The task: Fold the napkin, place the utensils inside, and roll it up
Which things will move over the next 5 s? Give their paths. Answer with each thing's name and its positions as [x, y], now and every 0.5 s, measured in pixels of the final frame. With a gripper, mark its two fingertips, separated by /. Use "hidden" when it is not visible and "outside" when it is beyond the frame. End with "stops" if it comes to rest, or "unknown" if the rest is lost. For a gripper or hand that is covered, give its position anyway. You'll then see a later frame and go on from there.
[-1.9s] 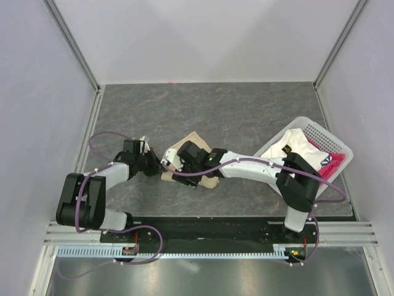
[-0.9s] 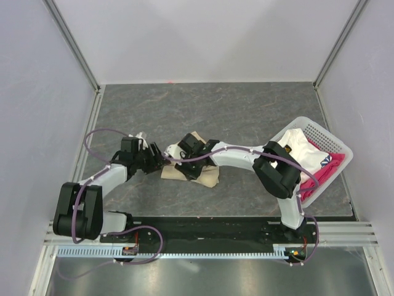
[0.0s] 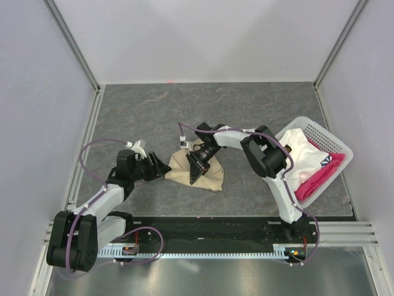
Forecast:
robot's left gripper: [163, 171]/[170, 168] [168, 172]/[171, 171] [170, 169]/[170, 169] [170, 168]/[170, 168] [170, 169]/[170, 169] [170, 169]/[170, 169] [159, 165]/[170, 160] [159, 173]/[170, 168] [167, 176]/[169, 174] stops
robot's right gripper: [191, 183]/[192, 183] [191, 183]/[192, 183] [189, 181]/[193, 181] [191, 167]/[200, 160] [191, 187]/[197, 173] [196, 184]/[199, 177] [194, 186]/[195, 184] [194, 192]/[195, 191] [194, 191]/[195, 190] [192, 181]/[198, 177] [187, 196]/[192, 180]

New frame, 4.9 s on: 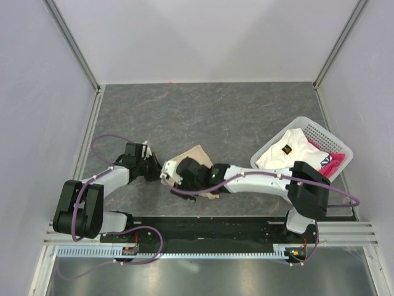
robot's left gripper: [168, 175]/[168, 175] [168, 175]/[168, 175] [168, 175]/[168, 175] [160, 168]/[169, 163] [159, 174]/[169, 170] [165, 174]/[171, 171] [170, 174]/[170, 174] [170, 174]/[170, 174] [170, 174]/[170, 174] [170, 174]/[170, 174] [168, 171]/[171, 170]
robot's right gripper: [186, 194]/[191, 177] [191, 193]/[194, 180] [192, 190]/[195, 181] [191, 187]/[193, 184] [193, 191]/[194, 190] [194, 192]/[195, 192] [193, 190]/[196, 189] [193, 179]/[202, 168] [196, 196]/[203, 183] [199, 196]/[205, 184] [201, 191]/[205, 183]

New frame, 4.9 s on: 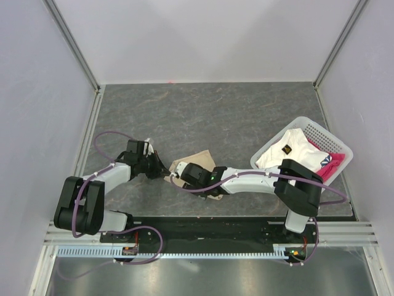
beige napkin: [197, 176] [194, 181] [192, 184] [193, 186] stops
robot's left gripper: [170, 173]/[170, 173] [160, 165]/[169, 161] [158, 170]/[168, 166] [161, 176]/[170, 172] [169, 179]/[169, 178] [171, 176]/[171, 176] [171, 176]/[171, 176] [164, 175]/[173, 170] [163, 174]/[171, 170] [169, 175]/[169, 175] [171, 176]/[171, 176]
robot's right gripper: [201, 192]/[205, 183] [199, 191]/[203, 184] [195, 200]/[197, 196] [197, 197]/[199, 197] [198, 196]/[199, 196] [193, 187]/[200, 179] [185, 196]/[192, 180] [190, 191]/[192, 187] [190, 192]/[191, 190] [189, 193]/[192, 190] [191, 182]/[198, 172]

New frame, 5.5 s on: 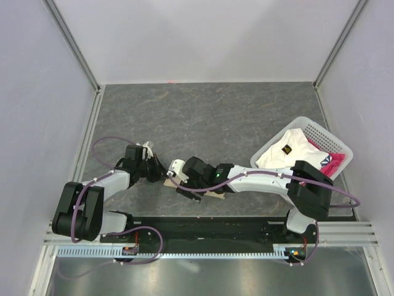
robot's left gripper: [171, 175]/[171, 175] [171, 176]/[171, 176] [163, 168]/[172, 164] [161, 173]/[170, 170] [165, 172]/[171, 170] [171, 172]/[171, 172] [172, 169]/[172, 169] [172, 169]/[172, 169] [166, 165]/[174, 161] [162, 168]/[171, 164] [166, 173]/[168, 171]
robot's right gripper: [191, 195]/[197, 178] [197, 193]/[201, 182] [196, 191]/[198, 187] [195, 191]/[197, 189] [197, 190]/[198, 189] [195, 186]/[201, 183] [197, 182]/[207, 169] [205, 193]/[214, 179] [204, 192]/[209, 184] [198, 193]/[201, 190] [198, 193]/[200, 192]

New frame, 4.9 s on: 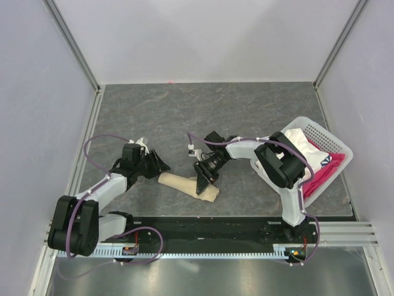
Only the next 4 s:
beige napkin: [190, 187] [191, 189] [191, 188] [191, 188] [191, 185] [193, 182] [197, 172] [201, 161] [205, 150]
robot's left gripper: [164, 171]/[169, 168] [168, 172]/[168, 172] [169, 172]/[169, 172] [170, 172]/[170, 172] [164, 167]/[173, 162] [162, 170]/[171, 166] [162, 170]/[170, 166] [160, 166]/[170, 161] [149, 143]/[164, 140]
robot's right gripper: [198, 193]/[201, 192] [196, 191]/[203, 188] [185, 190]/[194, 174] [186, 193]/[193, 178] [188, 188]/[190, 184] [190, 185]/[192, 182] [201, 166]/[205, 164] [196, 151]/[210, 147] [203, 121]/[222, 116]

